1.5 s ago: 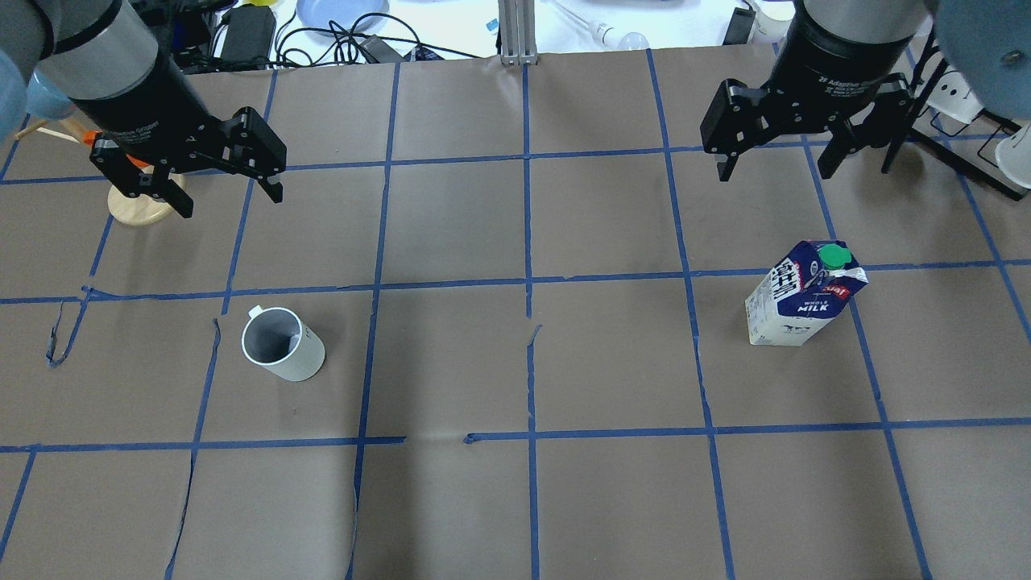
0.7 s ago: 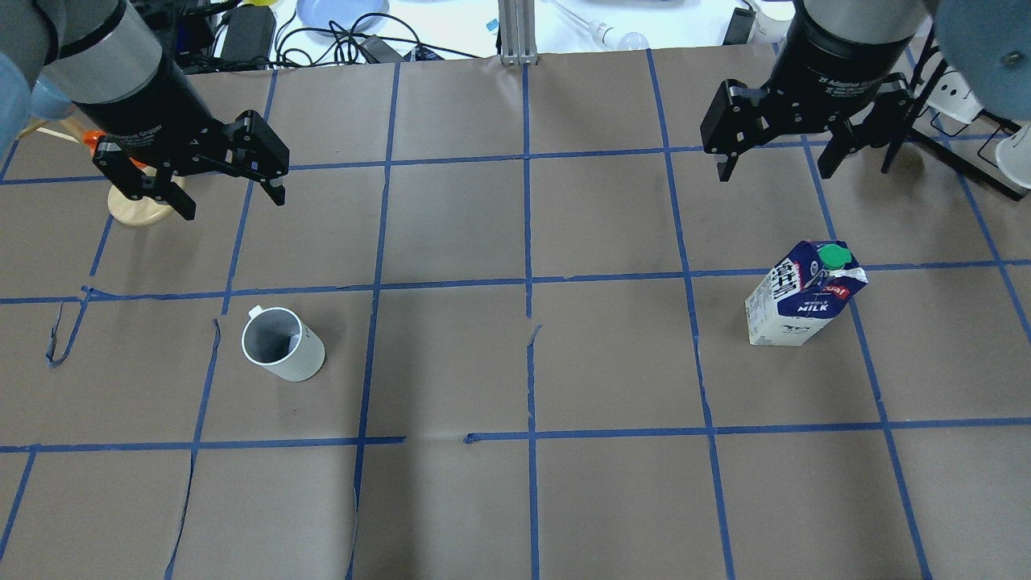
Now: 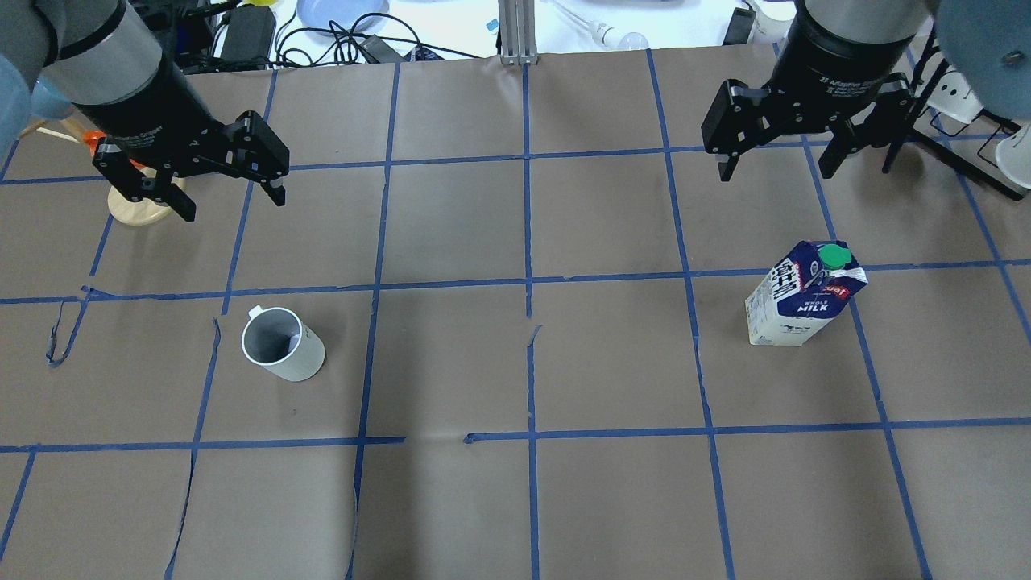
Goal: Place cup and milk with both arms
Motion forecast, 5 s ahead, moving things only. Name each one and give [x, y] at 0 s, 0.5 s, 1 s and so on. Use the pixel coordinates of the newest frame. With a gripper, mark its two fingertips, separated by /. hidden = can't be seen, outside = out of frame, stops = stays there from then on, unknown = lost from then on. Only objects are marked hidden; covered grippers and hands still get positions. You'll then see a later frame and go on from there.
white mug: [284, 343] [284, 343] [284, 343] [284, 343] [284, 343] [284, 343] [284, 343] [284, 343] [284, 343] [284, 338] [303, 286]
robot's left gripper: [196, 214]/[279, 200] [197, 218]/[280, 203] [197, 218]/[280, 204] [197, 219]/[280, 205] [202, 228]/[281, 213] [208, 278]/[277, 259] [192, 332]/[259, 310] [198, 353]/[261, 330] [222, 357]/[265, 341] [249, 342]/[258, 339] [255, 289]/[258, 288]
robot's right gripper: [727, 172]/[820, 171] [726, 173]/[819, 171] [726, 173]/[819, 171] [727, 173]/[820, 171] [726, 175]/[818, 174] [725, 176]/[818, 175] [719, 176]/[809, 176] [709, 184]/[794, 183] [707, 189]/[791, 188] [707, 188]/[792, 187] [717, 189]/[801, 187]

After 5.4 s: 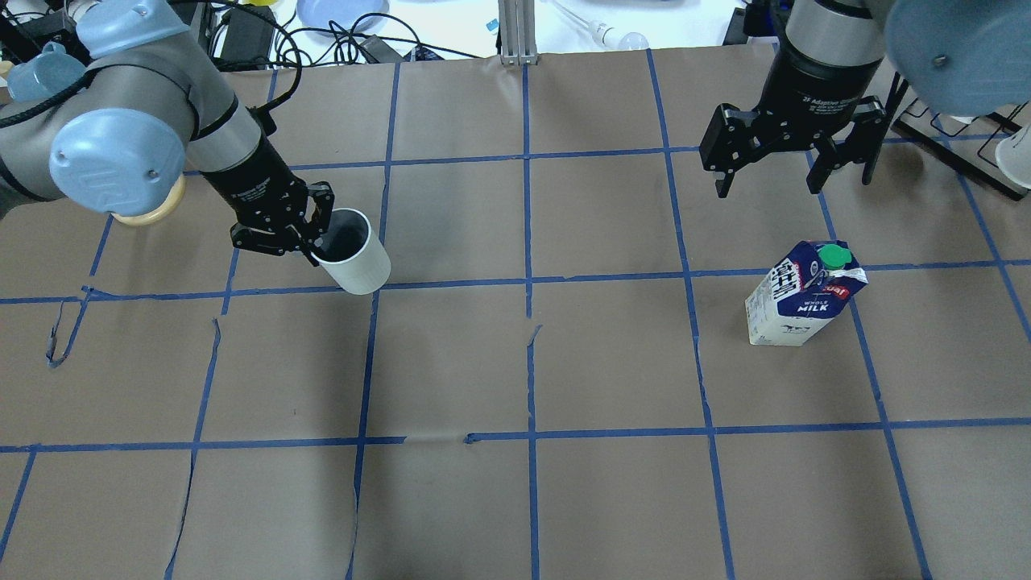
white mug: [351, 251] [418, 272] [435, 297] [437, 317] stops
blue and white milk carton: [802, 295] [802, 295] [802, 295] [802, 295] [802, 295] [802, 295] [797, 292] [762, 271] [704, 265] [569, 289] [536, 310]
robot's left gripper: [316, 261]/[319, 260] [391, 282]/[394, 281] [411, 317]/[414, 316] [388, 299]/[423, 283] [301, 231]/[369, 213] [211, 193]/[290, 175] [208, 206]/[287, 184] [206, 202]/[286, 189] [208, 205]/[288, 194] stops
robot's right gripper: [725, 190]/[809, 187] [724, 189]/[808, 186] [724, 189]/[808, 186] [736, 187]/[820, 185] [787, 212]/[867, 216] [789, 259]/[859, 263] [804, 270]/[840, 273] [793, 244]/[819, 245] [663, 236]/[688, 238] [546, 269]/[571, 270] [515, 296]/[539, 295]

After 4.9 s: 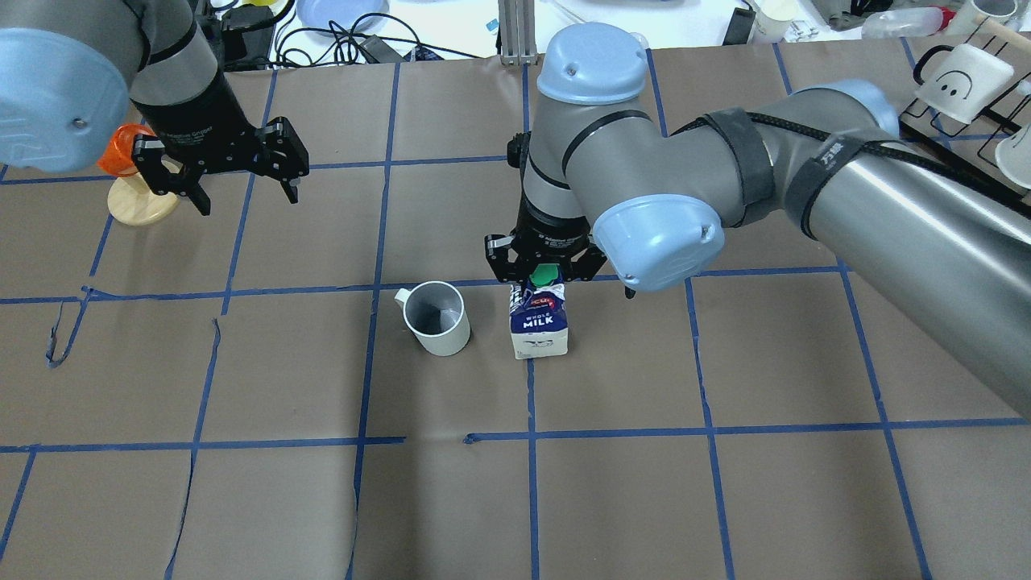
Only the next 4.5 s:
robot's right gripper: [521, 293]/[545, 292] [508, 297]/[531, 297] [503, 269]/[550, 270] [581, 192]/[660, 192] [656, 172]/[740, 170] [661, 179]/[746, 176] [661, 179]/[746, 176] [665, 179]/[750, 175] [672, 178]/[758, 173] [673, 179]/[759, 174]

